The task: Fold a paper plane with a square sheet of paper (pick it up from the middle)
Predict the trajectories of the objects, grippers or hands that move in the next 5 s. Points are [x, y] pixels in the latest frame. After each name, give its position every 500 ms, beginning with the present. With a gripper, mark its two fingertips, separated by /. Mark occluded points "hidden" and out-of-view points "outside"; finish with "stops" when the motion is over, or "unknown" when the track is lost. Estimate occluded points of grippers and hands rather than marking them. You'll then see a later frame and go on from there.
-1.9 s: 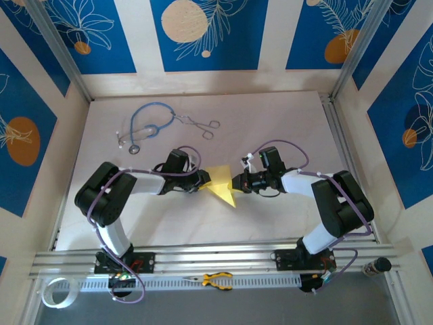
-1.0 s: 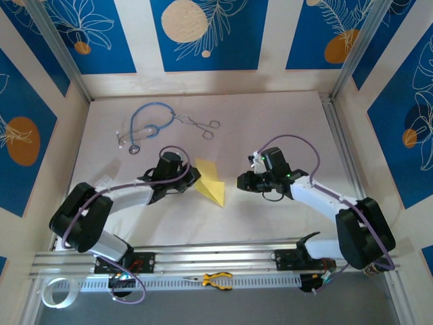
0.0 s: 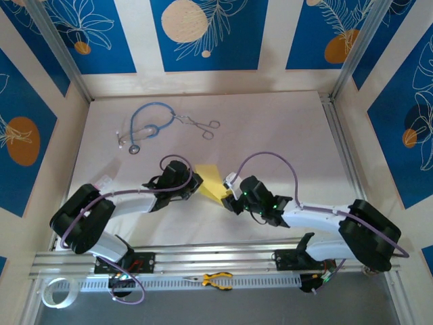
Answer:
robot's left gripper: [201, 181]/[202, 181] [202, 181]/[202, 180] [201, 180]/[202, 180] [201, 180]/[201, 180] [199, 183]/[202, 179] [197, 180]/[203, 174] [199, 180]/[199, 180] [199, 180]/[199, 180] [196, 180]/[200, 175] [193, 179]/[197, 174] [193, 178]/[197, 174]

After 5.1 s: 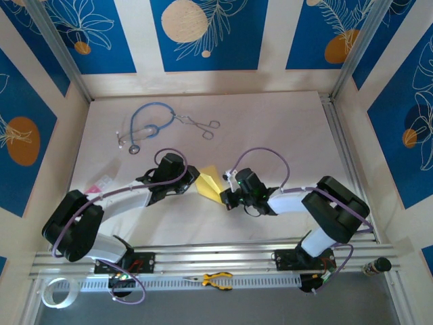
robot's left gripper: [193, 178]/[197, 174] [194, 177]/[196, 174] [199, 180]/[199, 180] [207, 183]/[207, 182] [204, 186]/[204, 186] [201, 188]/[201, 188] [199, 190]/[199, 190] [196, 192]/[196, 192] [193, 192]/[194, 192] [193, 192]/[193, 191] [203, 187]/[203, 187]

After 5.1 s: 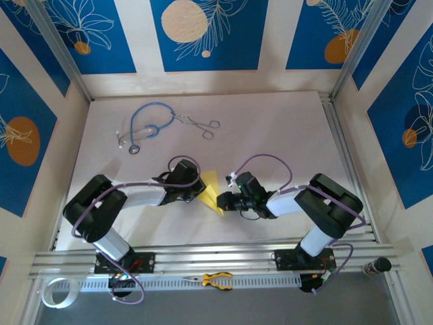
robot's left gripper: [203, 188]/[204, 188] [207, 187]/[207, 186] [208, 187]/[208, 186] [197, 181]/[204, 174] [194, 178]/[204, 168] [197, 178]/[206, 168] [202, 177]/[208, 172] [202, 179]/[205, 176] [199, 178]/[200, 178] stops

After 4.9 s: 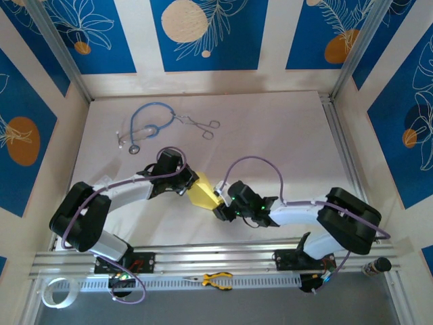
robot's left gripper: [197, 180]/[197, 179] [197, 180]/[197, 179] [198, 179]/[198, 178] [197, 179]/[198, 178] [190, 181]/[198, 171] [183, 182]/[189, 176] [185, 181]/[188, 178] [192, 181]/[193, 181] [195, 182]/[195, 181] [205, 187]/[205, 186] [207, 187]/[207, 187]

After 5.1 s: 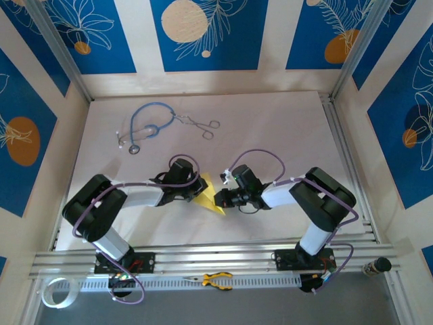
robot's right gripper: [214, 201]/[214, 201] [214, 201]/[214, 201] [214, 201]/[214, 201] [214, 201]/[214, 201] [214, 204]/[217, 204] [217, 209]/[218, 209] [217, 210]/[219, 211] [218, 211]/[219, 211] [218, 214]/[219, 214] [217, 217]/[218, 217] [216, 219]/[218, 219]

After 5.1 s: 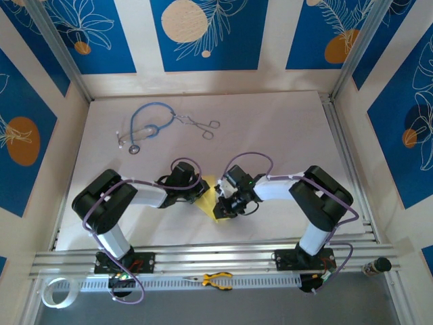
yellow folded paper: [206, 197] [206, 196] [206, 196] [206, 196] [206, 196] [205, 196] [208, 194] [211, 192] [213, 191] [216, 190] [217, 189]
robot's left gripper: [208, 188]/[208, 188] [208, 188]/[208, 188] [208, 188]/[208, 188] [208, 188]/[208, 188] [208, 188]/[208, 188] [208, 183]/[211, 180] [207, 180]/[210, 178] [213, 179]/[215, 177] [218, 177]/[219, 177] [223, 178]/[223, 178] [222, 183]/[222, 183]
robot's right gripper: [216, 219]/[218, 219] [219, 207]/[222, 208] [210, 211]/[210, 211] [212, 218]/[213, 218] [212, 219]/[212, 219] [213, 218]/[214, 218] [217, 215]/[217, 215] [218, 213]/[219, 213] [221, 210]/[221, 210] stops

